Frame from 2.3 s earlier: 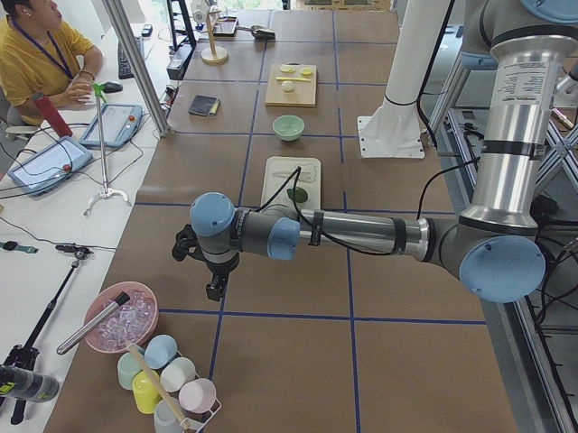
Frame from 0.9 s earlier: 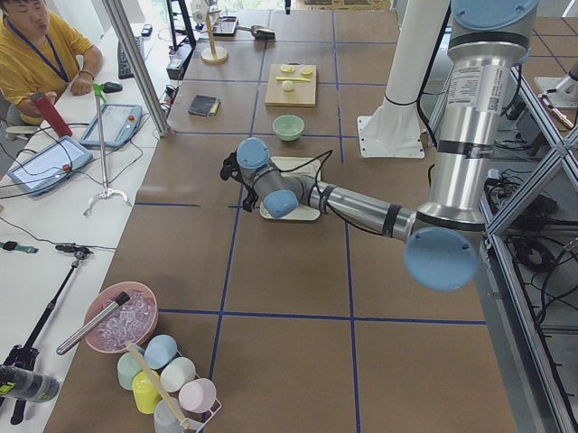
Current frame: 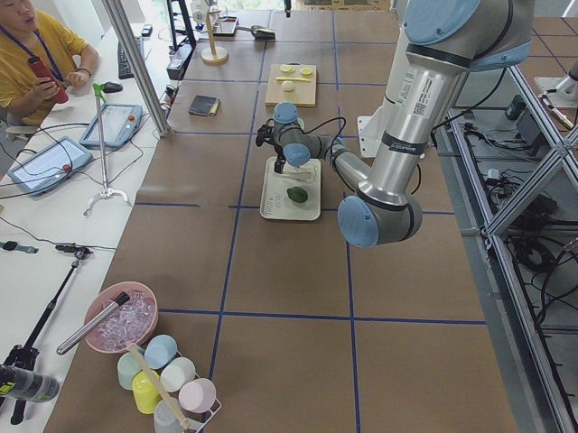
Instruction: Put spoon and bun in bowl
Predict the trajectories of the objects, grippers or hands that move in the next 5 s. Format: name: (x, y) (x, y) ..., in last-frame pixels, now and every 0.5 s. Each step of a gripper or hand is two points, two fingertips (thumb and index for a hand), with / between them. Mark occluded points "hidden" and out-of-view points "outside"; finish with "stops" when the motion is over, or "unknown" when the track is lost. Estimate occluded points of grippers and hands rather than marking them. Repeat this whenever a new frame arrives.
white spoon: (289, 175) (289, 175) (289, 175) (290, 167) (288, 152) (284, 135) (283, 128) hidden hidden hidden hidden
hand on the left: (49, 78)/(59, 87) (58, 72)/(67, 79) (68, 65)/(75, 72) (61, 56)/(69, 62) (47, 41)/(57, 48) (32, 23)/(44, 31) (22, 12)/(34, 19) (18, 9)/(30, 13) (14, 7)/(26, 8) stops
hand on the right: (67, 80)/(70, 88) (64, 65)/(65, 67) (62, 50)/(60, 46) (67, 48)/(65, 41) (72, 58)/(72, 55) (74, 74)/(77, 80) (75, 80)/(79, 90) stops
robot's left gripper: (280, 173)/(287, 157) (276, 178)/(282, 164) (277, 179)/(280, 171) (279, 173)/(280, 170) (274, 144)/(275, 141) (268, 127)/(268, 125) (268, 129)/(269, 122) (258, 136)/(260, 121) (250, 142)/(255, 127) stops
robot's right gripper: (289, 17)/(288, 12) (289, 18)/(288, 13) (289, 18)/(288, 13) (289, 18)/(288, 13) (289, 19)/(288, 15) (289, 24)/(289, 21) (289, 29)/(288, 26) (279, 50)/(281, 44) (285, 75)/(286, 66) (289, 84)/(289, 74) (291, 88)/(290, 78)

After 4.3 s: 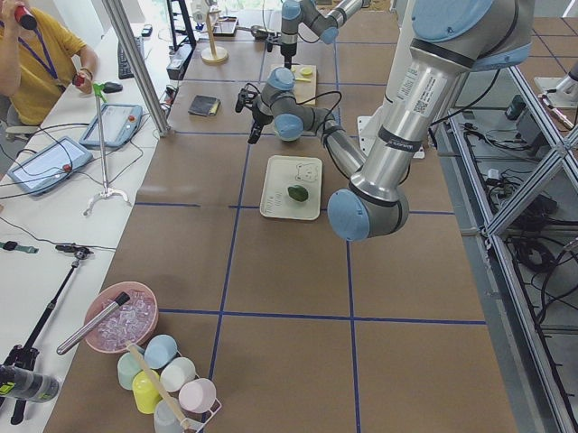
hand on the left: (13, 5)/(24, 5) (14, 6)/(26, 6) (19, 12)/(31, 13) (32, 31)/(44, 35) (46, 51)/(56, 57) (54, 63)/(64, 70) (57, 66)/(67, 73) (58, 70)/(67, 77) (43, 82)/(54, 89) (47, 98)/(56, 106) (55, 103)/(63, 111)
hand on the right: (75, 80)/(79, 90) (75, 80)/(79, 90) (75, 79)/(80, 89) (75, 77)/(80, 87) (76, 74)/(80, 84) (74, 69)/(79, 79) (69, 62)/(75, 69) (64, 58)/(70, 62) (57, 69)/(62, 76) (65, 80)/(69, 87) (71, 86)/(74, 94)
robot's left gripper: (250, 143)/(255, 128) (250, 144)/(255, 128) (251, 144)/(256, 129) (252, 146)/(256, 130) (251, 146)/(256, 131) (251, 146)/(256, 131) (253, 155)/(259, 136) (246, 162)/(254, 143) (246, 165)/(253, 146) (239, 190)/(252, 172) (224, 243)/(242, 223)
robot's right gripper: (287, 81)/(288, 71) (290, 87)/(290, 77) (290, 89)/(290, 80) (289, 90)/(289, 83) (286, 90)/(286, 84) (281, 92)/(282, 86) (281, 100)/(283, 95) (285, 115)/(288, 110) (288, 122)/(293, 114) (280, 94)/(286, 87) (274, 50)/(278, 42)

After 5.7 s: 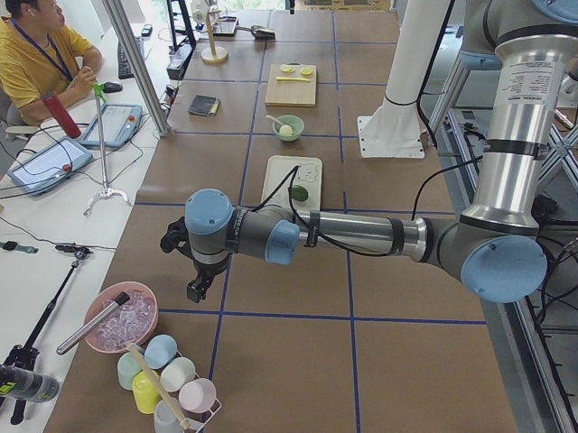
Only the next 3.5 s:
hand on the left: (88, 69)/(96, 77) (88, 72)/(96, 78) (86, 72)/(94, 78) (85, 72)/(93, 78) (85, 79)/(94, 86) (86, 89)/(95, 98) (85, 86)/(94, 94) (84, 83)/(92, 90)
robot's left gripper: (203, 295)/(223, 267) (220, 285)/(230, 253) (227, 297)/(237, 265) (211, 281)/(225, 251) (231, 309)/(243, 279) (251, 316)/(260, 285) stops

